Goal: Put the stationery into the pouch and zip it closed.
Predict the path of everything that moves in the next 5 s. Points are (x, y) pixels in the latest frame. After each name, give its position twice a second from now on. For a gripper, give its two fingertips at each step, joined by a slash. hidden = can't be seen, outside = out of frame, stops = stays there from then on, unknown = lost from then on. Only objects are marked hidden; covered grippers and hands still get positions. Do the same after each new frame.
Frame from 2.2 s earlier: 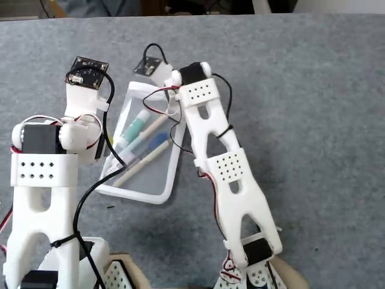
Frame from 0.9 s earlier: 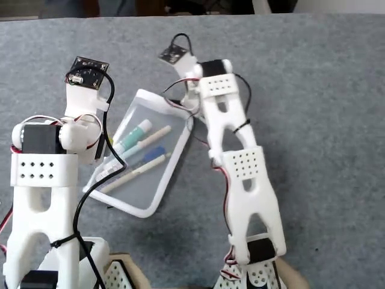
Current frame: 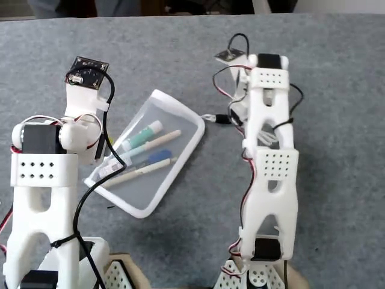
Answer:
translucent zipper pouch: (146, 154) (146, 154) (146, 154) (146, 154) (146, 154) (148, 149) (164, 117) (196, 106) (215, 154) (208, 125) (183, 146)
green glue stick: (142, 136) (142, 136) (142, 136) (142, 136) (142, 136) (141, 132) (148, 113) (185, 117) (215, 166) (202, 140) (185, 154)
pink and light blue pen: (145, 147) (145, 147) (145, 147) (145, 147) (145, 147) (145, 142) (159, 118) (197, 114) (226, 157) (212, 138) (170, 142)
blue-capped pen: (138, 166) (138, 166) (138, 166) (138, 166) (138, 166) (141, 162) (159, 138) (201, 126) (235, 169) hidden hidden
cream pen: (140, 172) (140, 172) (140, 172) (140, 172) (140, 172) (142, 168) (161, 144) (196, 121) hidden hidden hidden
left gripper: (96, 135)/(112, 140) (96, 135)/(112, 140) (96, 135)/(112, 140) (96, 135)/(112, 140) (96, 135)/(112, 140) (96, 137)/(112, 143) (96, 138)/(113, 146) (95, 132)/(117, 139) (105, 136)/(135, 149) (115, 158)/(156, 171) (117, 141)/(147, 164)
right gripper: (231, 122)/(235, 115) (214, 122)/(224, 113) (209, 121)/(220, 111) (207, 120)/(218, 110) (205, 119)/(215, 109) (204, 101)/(210, 94) (210, 62)/(216, 56) (221, 58)/(229, 49) (227, 105)/(235, 96) (209, 100)/(219, 91) (177, 119)/(186, 111)

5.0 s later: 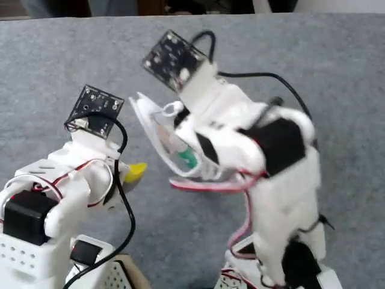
translucent zipper pouch: (183, 146) (178, 157) (172, 167) (169, 175) (166, 176) (165, 178) (181, 174) (207, 162) (218, 158) (218, 157) (210, 167)
left gripper: (117, 141)/(147, 164) (113, 134)/(139, 160) (110, 127)/(131, 157) (113, 129)/(130, 163) (119, 142)/(135, 178) (123, 156)/(141, 187) (126, 158)/(145, 187) (128, 153)/(147, 181) (135, 155)/(154, 177) (148, 147)/(162, 179) (155, 143)/(169, 175)
right gripper: (177, 119)/(186, 111) (174, 143)/(182, 134) (170, 166)/(178, 157) (166, 179)/(173, 170) (164, 180)/(172, 171) (163, 180)/(171, 171) (173, 167)/(181, 157) (191, 143)/(200, 133) (199, 134)/(208, 123) (198, 133)/(211, 120) (189, 157)/(201, 141)

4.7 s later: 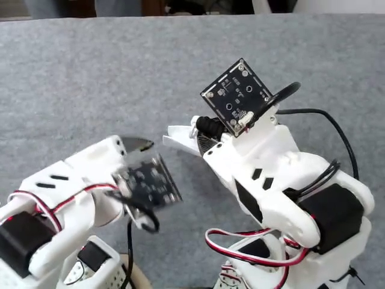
translucent zipper pouch: (218, 157) (205, 175) (180, 184) (168, 205) (171, 200) (166, 205) (176, 202) (187, 199) (195, 196) (202, 193) (200, 194)
green glue stick: hidden hidden hidden (169, 235) (175, 227) (161, 238) hidden hidden hidden hidden hidden
left gripper: (154, 143)/(165, 179) (156, 143)/(171, 172) (154, 152)/(164, 161) (153, 152)/(159, 159) (146, 148)/(153, 155) (138, 144)/(147, 152) (133, 143)/(146, 154) (128, 141)/(145, 155) (136, 142)/(152, 161) (147, 143)/(162, 167) (138, 156)/(160, 194)
right gripper: (198, 132)/(212, 119) (183, 173)/(194, 156) (185, 173)/(192, 152) (182, 176)/(190, 154) (166, 189)/(175, 171) (154, 201)/(164, 183) (165, 190)/(174, 172) (175, 180)/(184, 161) (183, 180)/(192, 161) (189, 181)/(198, 163) (190, 181)/(199, 163)

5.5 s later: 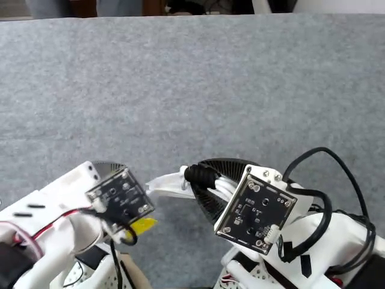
translucent zipper pouch: (199, 196) (200, 195) (201, 194) (202, 193) (201, 184) (199, 152) (196, 152) (186, 156) (176, 160) (167, 163) (160, 166)
left gripper: (128, 168)/(158, 221) (141, 161)/(168, 215) (153, 153)/(178, 209) (163, 148)/(186, 204) (163, 151)/(183, 197) (167, 155)/(172, 161) (165, 157)/(169, 163) (155, 161)/(160, 168) (146, 165)/(150, 172) (140, 167)/(145, 176) (136, 169)/(142, 179)
right gripper: (190, 181)/(199, 162) (189, 181)/(198, 163) (188, 181)/(197, 163) (188, 182)/(196, 164) (188, 182)/(196, 163) (189, 181)/(197, 161) (193, 178)/(200, 159) (211, 164)/(219, 148) (229, 149)/(238, 137) (242, 143)/(250, 131) (241, 145)/(250, 131)

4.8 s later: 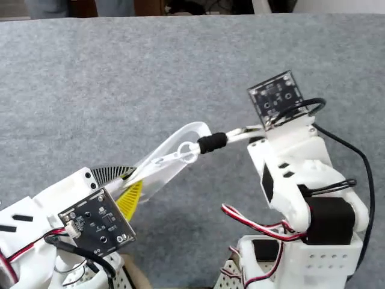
translucent zipper pouch: (161, 166) (158, 166) (156, 166) (153, 167) (150, 165) (146, 164) (143, 163) (145, 163) (154, 165) (155, 165) (150, 163)
left gripper: (137, 169)/(143, 178) (135, 170)/(141, 179) (133, 171)/(139, 181) (131, 172)/(137, 182) (129, 171)/(135, 180) (127, 169)/(133, 179) (125, 167)/(131, 177) (125, 168)/(132, 177) (133, 167)/(139, 175) (133, 166)/(139, 175) (129, 165)/(135, 174)
right gripper: (250, 138)/(258, 127) (227, 155)/(237, 138) (205, 172)/(217, 149) (182, 188)/(196, 160) (172, 182)/(187, 159) (163, 176)/(178, 158) (153, 170)/(168, 158) (169, 165)/(180, 153) (202, 165)/(210, 151) (220, 161)/(227, 148) (223, 160)/(230, 147)

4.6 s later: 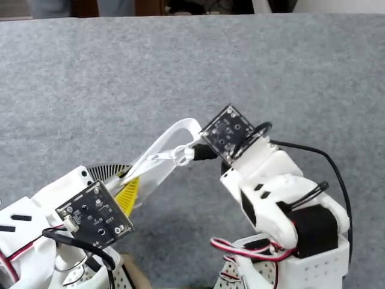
translucent zipper pouch: (155, 164) (149, 163) (143, 163) (141, 164) (141, 164) (139, 162) (140, 165) (139, 164) (133, 160) (136, 160) (149, 165)
left gripper: (133, 166)/(139, 175) (128, 164)/(134, 174) (124, 166)/(130, 175) (122, 167)/(129, 176) (122, 167)/(129, 176) (120, 165)/(127, 175) (120, 166)/(128, 175) (119, 166)/(127, 174) (116, 164)/(123, 173) (119, 165)/(126, 174) (130, 166)/(136, 175)
right gripper: (223, 160)/(230, 148) (223, 160)/(230, 146) (189, 167)/(206, 135) (204, 164)/(246, 121) (184, 170)/(217, 135) (163, 169)/(190, 141) (166, 176)/(194, 146) (149, 180)/(172, 149) (145, 163)/(163, 144) (156, 159)/(170, 142) (185, 163)/(196, 145)

